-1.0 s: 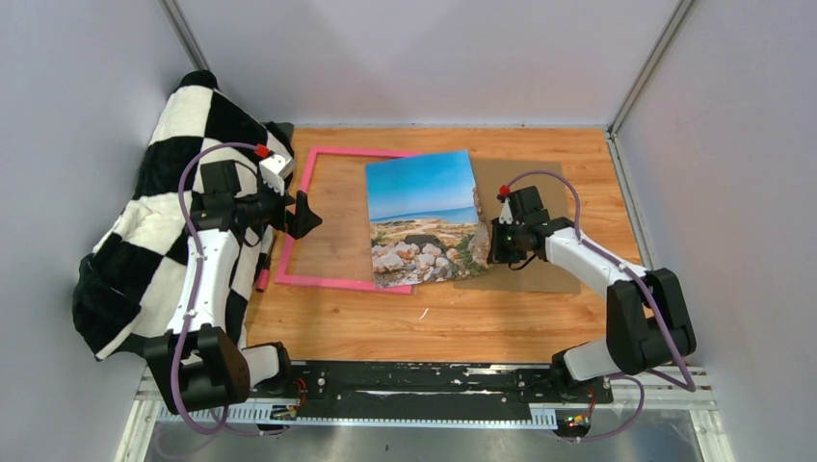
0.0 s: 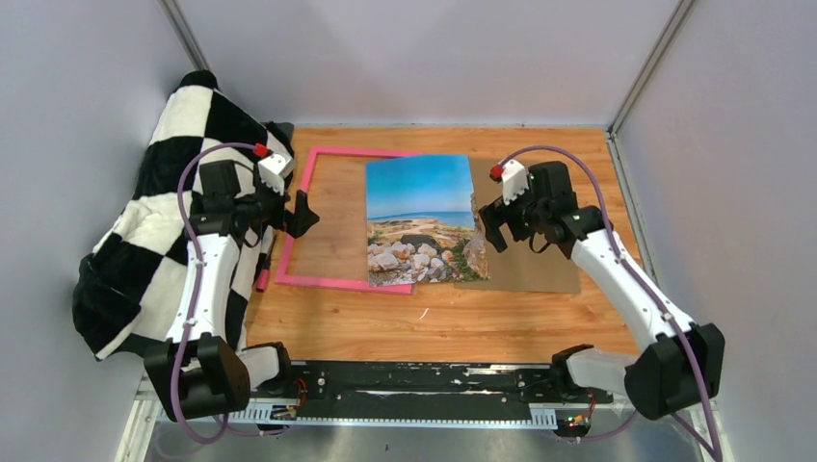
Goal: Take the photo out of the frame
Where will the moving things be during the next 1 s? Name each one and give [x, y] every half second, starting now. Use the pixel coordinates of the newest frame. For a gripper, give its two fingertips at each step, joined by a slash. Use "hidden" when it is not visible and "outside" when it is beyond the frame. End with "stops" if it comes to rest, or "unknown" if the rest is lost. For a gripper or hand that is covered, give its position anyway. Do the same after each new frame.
robot's right gripper: [487, 236]/[516, 214] [503, 239]/[535, 205] [518, 252]/[555, 217]

